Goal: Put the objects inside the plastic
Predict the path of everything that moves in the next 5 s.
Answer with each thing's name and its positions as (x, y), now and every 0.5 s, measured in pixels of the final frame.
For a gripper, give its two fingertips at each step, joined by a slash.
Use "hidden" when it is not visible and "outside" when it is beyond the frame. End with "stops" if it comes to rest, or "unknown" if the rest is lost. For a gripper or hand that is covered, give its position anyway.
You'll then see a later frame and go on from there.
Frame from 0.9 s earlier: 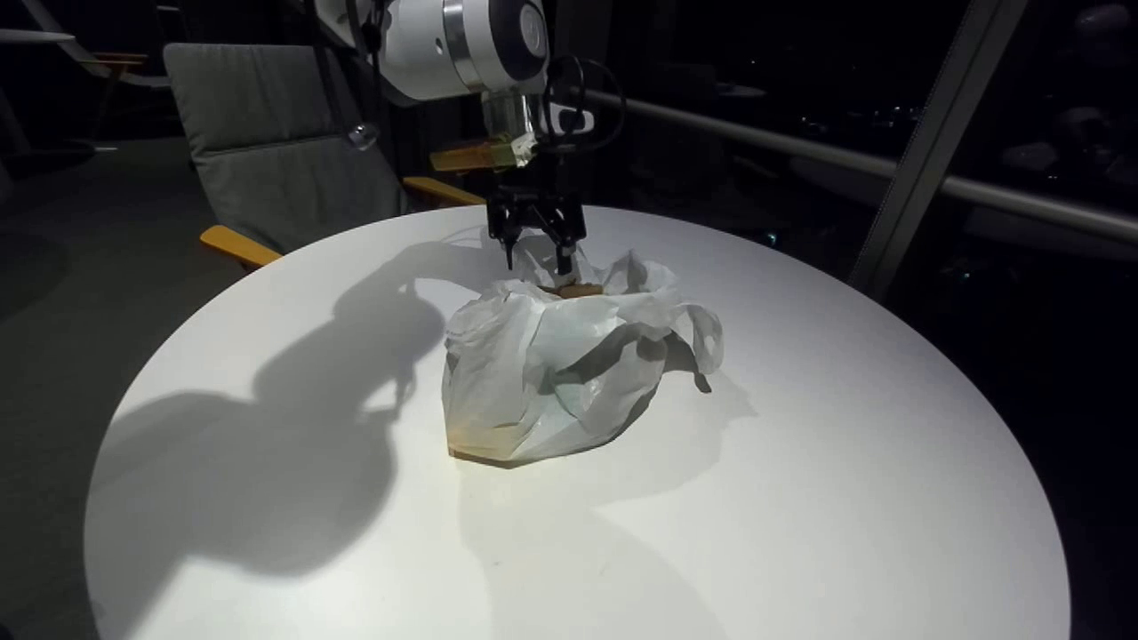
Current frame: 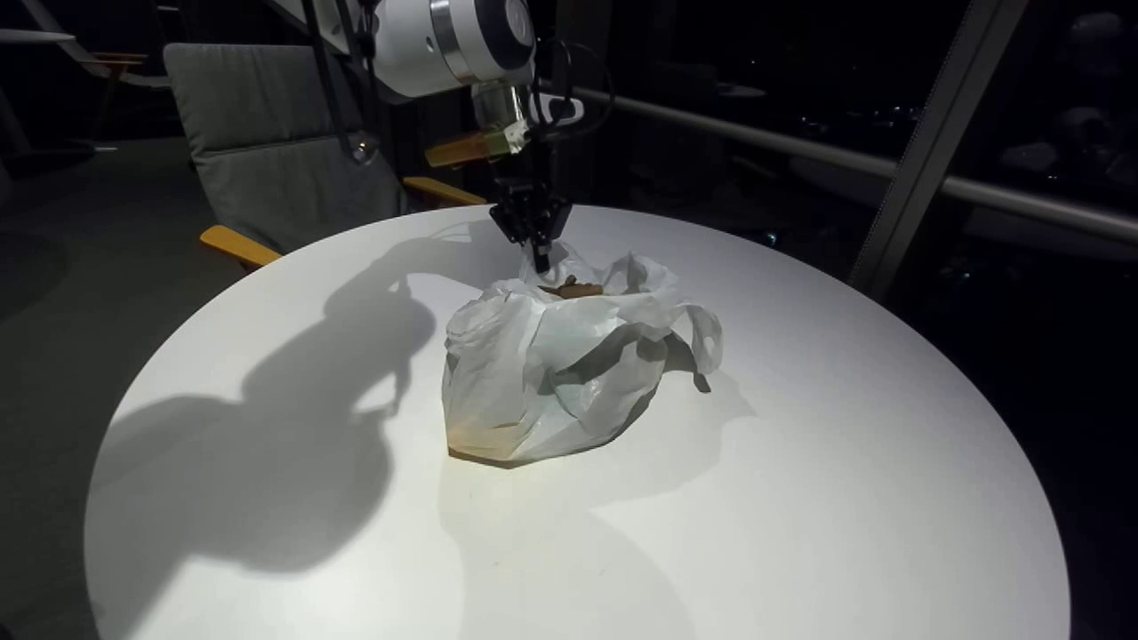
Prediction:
white plastic bag: (565, 359) (565, 356) (569, 320) (562, 288) (555, 292) stops
brown plush toy: (576, 309) (576, 308) (580, 288) (563, 254) (549, 254) stops
gripper: (546, 271)/(540, 271) (546, 261)/(545, 261) (554, 194)/(554, 194) (543, 153)/(543, 153) (522, 181)/(522, 181) (530, 146)/(514, 151) (517, 121)/(467, 131) (501, 187)/(438, 187) (496, 227)/(424, 224) (497, 267)/(431, 267) (491, 264)/(468, 267)

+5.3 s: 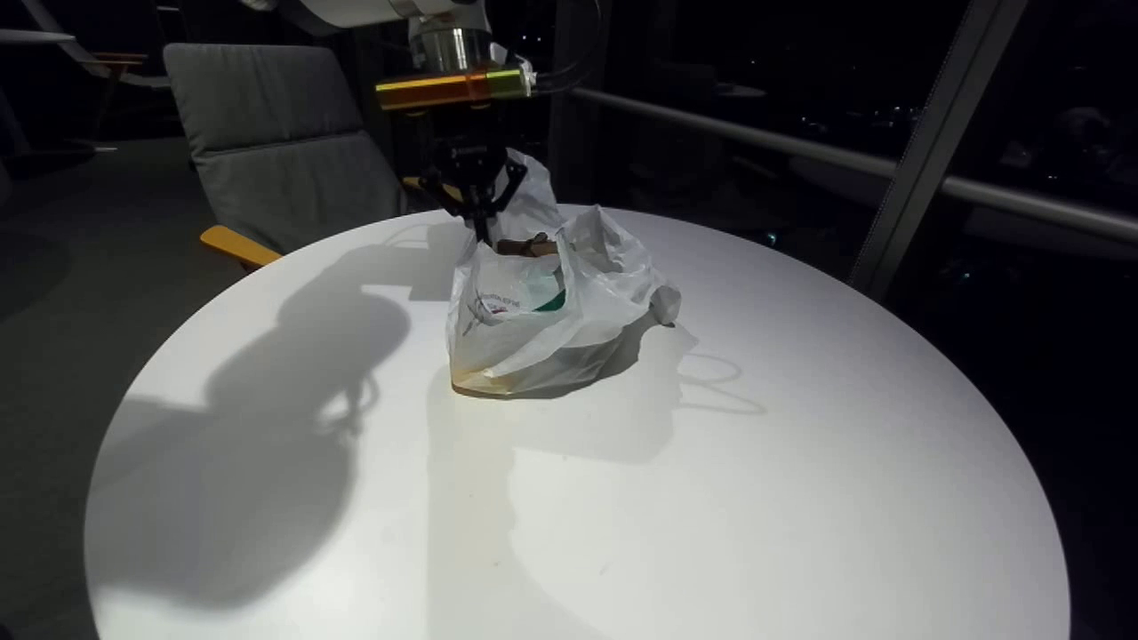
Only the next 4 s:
white plastic bag: (551, 295) (551, 293) (555, 280) (552, 260) (546, 280) (544, 285) stops
brown plush toy: (548, 258) (548, 258) (563, 270) (572, 261) (569, 274) stops
gripper: (489, 248)/(487, 248) (497, 237)/(497, 237) (495, 169)/(494, 169) (477, 113)/(474, 114) (500, 71)/(464, 93) outside outside (179, 69)/(119, 47) (181, 93)/(121, 69)

